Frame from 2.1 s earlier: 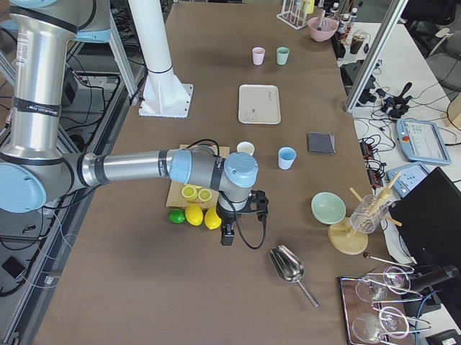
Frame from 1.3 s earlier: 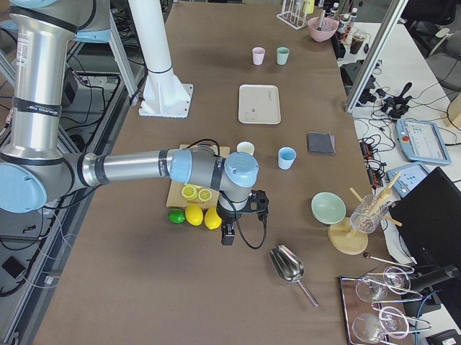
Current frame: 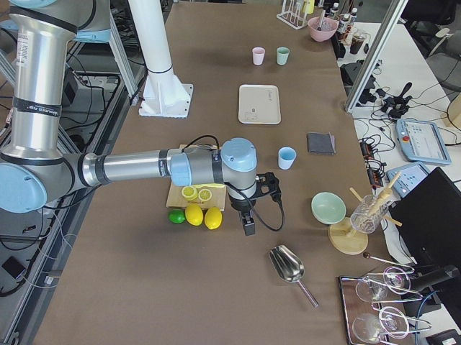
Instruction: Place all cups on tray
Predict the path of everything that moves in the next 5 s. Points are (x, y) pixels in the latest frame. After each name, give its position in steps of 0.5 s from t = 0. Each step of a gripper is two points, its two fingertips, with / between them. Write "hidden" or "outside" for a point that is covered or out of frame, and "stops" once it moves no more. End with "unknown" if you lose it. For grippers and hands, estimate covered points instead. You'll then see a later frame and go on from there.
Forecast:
green cup: (282, 56) (282, 56) (282, 56) (282, 56) (282, 56) (282, 56) (282, 56) (280, 60) (276, 66) (271, 72) (267, 79)
robot's left gripper: outside outside outside (281, 14)/(278, 18) (283, 33)/(279, 38) (283, 43)/(281, 47) (285, 47)/(284, 50) (285, 50)/(285, 50) (290, 52)/(290, 52) (275, 64)/(275, 64) (260, 77)/(260, 78)
robot's right gripper: (242, 208)/(249, 231) (263, 189)/(272, 211) (266, 170)/(271, 191) (271, 152)/(273, 171) (272, 147)/(274, 165) (272, 147)/(274, 164) (272, 149)/(274, 166) (272, 152)/(274, 169) (275, 158)/(277, 174) (285, 156)/(285, 170) (290, 154)/(290, 167)

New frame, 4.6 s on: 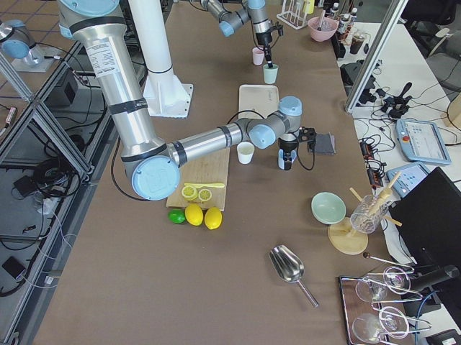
green cup: (270, 74) (266, 80) (262, 86) (263, 88) (268, 85) hidden hidden hidden hidden hidden hidden
blue cup: (287, 158) (287, 158) (287, 158) (287, 158) (287, 158) (285, 150) (283, 133) (280, 117) (275, 113) (269, 110) (266, 108)
robot's left gripper: (271, 67)/(271, 67) (259, 79)/(259, 79) (259, 82)/(259, 82) (265, 79)/(265, 79) (271, 75)/(271, 75) (270, 77)/(270, 77) (274, 67)/(273, 73) (278, 45)/(277, 52) (276, 31)/(272, 39) (273, 33)/(269, 40) (270, 34)/(266, 41)
robot's right gripper: (286, 156)/(286, 169) (291, 154)/(291, 167) (288, 156)/(288, 168) (286, 159)/(286, 165) (286, 159)/(286, 164) (286, 160)/(286, 160) (285, 149)/(285, 150) (280, 121)/(280, 122) (266, 105)/(266, 106) (264, 108)/(263, 109) (269, 99)/(266, 108)

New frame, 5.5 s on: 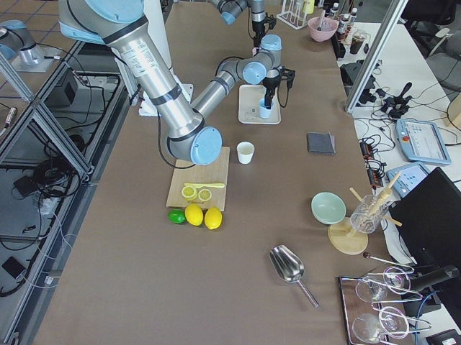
pink cup: (258, 56) (259, 56) (259, 58) (256, 65) (256, 72) (255, 80) (254, 85) hidden hidden hidden hidden
white cup: (246, 152) (246, 152) (246, 152) (246, 152) (246, 152) (246, 152) (247, 148) (249, 137) (252, 126) (252, 117) (251, 109)
robot's left gripper: (261, 45)/(257, 51) (259, 52)/(258, 54) (261, 51)/(261, 51) (255, 63)/(255, 63) (252, 74)/(252, 74) (255, 76)/(254, 79) (261, 59)/(259, 65) (268, 49)/(267, 55) (272, 44)/(269, 50) (277, 31)/(273, 38) (279, 28)/(274, 34)
robot's right gripper: (272, 95)/(269, 108) (270, 105)/(268, 119) (260, 126)/(259, 141) (253, 138)/(252, 154) (250, 143)/(249, 159) (249, 144)/(248, 160) (244, 149)/(243, 161) (242, 154)/(242, 156) (250, 133)/(250, 134) (249, 114)/(248, 114) (248, 109)/(248, 109)

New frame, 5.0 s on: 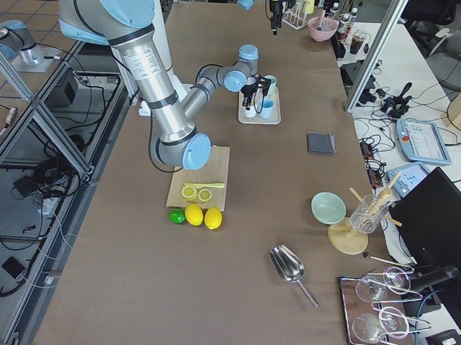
robot's left gripper: (279, 28)/(274, 34) (279, 27)/(275, 34) (276, 17)/(271, 23) (262, 3)/(259, 9) outside outside stops
robot's right gripper: (248, 109)/(248, 109) (251, 103)/(249, 110) (265, 101)/(263, 115) (274, 129)/(277, 145) (272, 166)/(279, 185) (247, 208)/(250, 230) (242, 223)/(244, 247) stops

